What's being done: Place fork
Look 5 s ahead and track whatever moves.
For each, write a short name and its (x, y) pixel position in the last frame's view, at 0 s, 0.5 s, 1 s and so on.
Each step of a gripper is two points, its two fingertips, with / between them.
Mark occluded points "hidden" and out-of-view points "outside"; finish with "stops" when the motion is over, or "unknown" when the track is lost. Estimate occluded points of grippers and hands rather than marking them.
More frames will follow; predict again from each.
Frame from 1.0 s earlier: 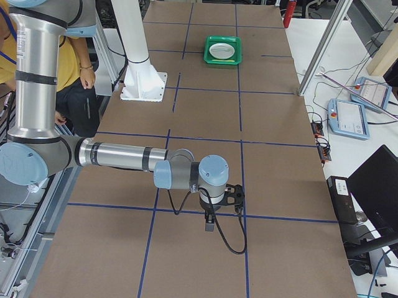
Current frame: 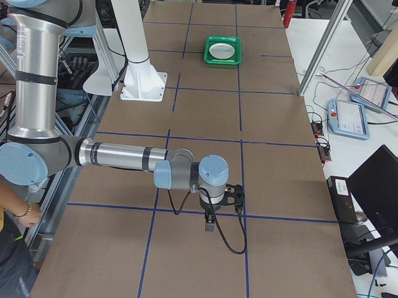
pale plastic fork: (221, 50) (221, 50) (221, 50) (221, 50) (221, 50) (221, 50) (221, 49) (221, 47) (221, 43) (221, 39) (221, 39)
right gripper: outside (229, 22)/(229, 20) (227, 31)/(227, 29) (224, 41)/(224, 39) (221, 51)/(221, 48) (220, 52)/(220, 50) (220, 50)/(220, 49) (220, 48)/(220, 47) (220, 43)/(220, 42) (220, 39)/(220, 38) (220, 40)/(220, 39)

